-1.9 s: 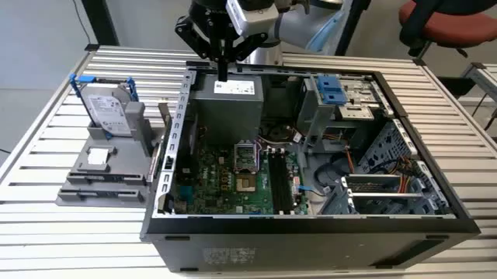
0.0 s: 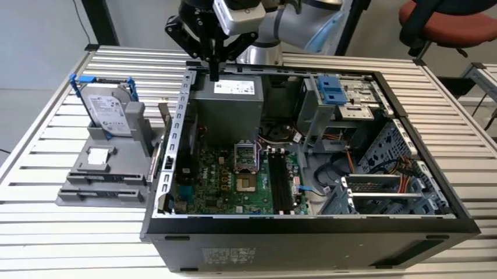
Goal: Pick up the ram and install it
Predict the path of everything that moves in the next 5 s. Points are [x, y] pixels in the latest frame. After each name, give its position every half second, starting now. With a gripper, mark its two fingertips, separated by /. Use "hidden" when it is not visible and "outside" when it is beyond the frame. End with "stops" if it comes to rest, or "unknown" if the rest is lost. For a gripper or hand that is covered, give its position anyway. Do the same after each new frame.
gripper: [215, 77]/[215, 77] [202, 77]/[202, 77] [188, 77]/[188, 77] [174, 76]/[174, 76] [159, 76]/[159, 76] [144, 75]/[144, 75] [129, 75]/[129, 75] [115, 74]/[115, 74] [99, 73]/[99, 73] [85, 73]/[85, 73] [82, 77]/[82, 77]

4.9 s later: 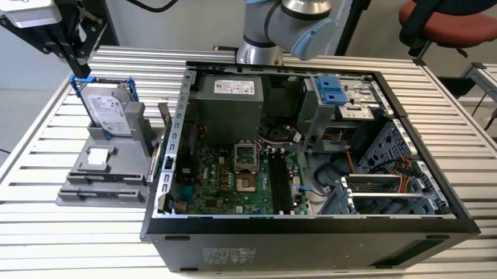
gripper: [82, 75]/[82, 75] [78, 83]/[78, 83] [71, 93]/[71, 93] [67, 101]/[67, 101] [64, 107]/[64, 107] [60, 114]/[60, 114] stops

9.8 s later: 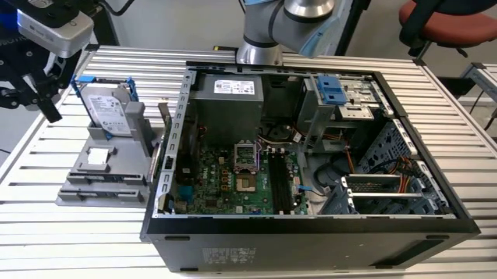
gripper: [53, 116]/[53, 116] [52, 116]/[52, 116] [51, 116]/[51, 116] [51, 117]/[51, 117] [52, 115]/[52, 115] [56, 110]/[56, 110] [57, 110]/[57, 110] [61, 110]/[61, 110] stops

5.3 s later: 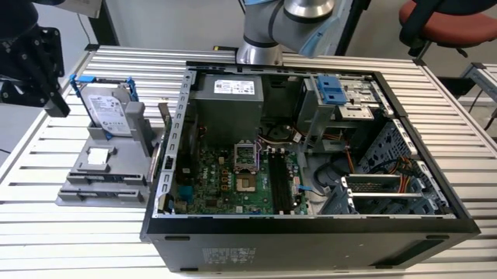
gripper: [60, 112]/[60, 112] [59, 112]/[59, 112] [61, 101]/[53, 120] [63, 84]/[45, 131] [63, 84]/[45, 131] [67, 85]/[44, 132] [68, 85]/[44, 133] [70, 86]/[46, 132] [72, 88]/[48, 134] [73, 89]/[50, 136] [76, 94]/[53, 140]

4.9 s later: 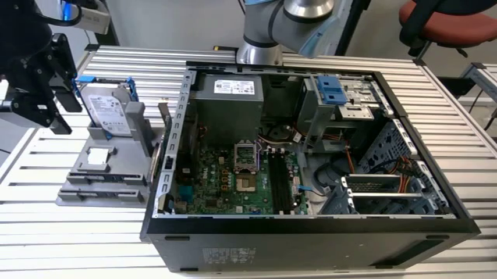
gripper: [75, 93]/[52, 139] [78, 98]/[56, 144] [81, 103]/[60, 149] [84, 108]/[63, 153] [86, 112]/[66, 157] [88, 116]/[68, 161] [90, 120]/[70, 164] [91, 124]/[72, 168] [93, 128]/[72, 171] [94, 131]/[74, 175] [95, 135]/[76, 178]

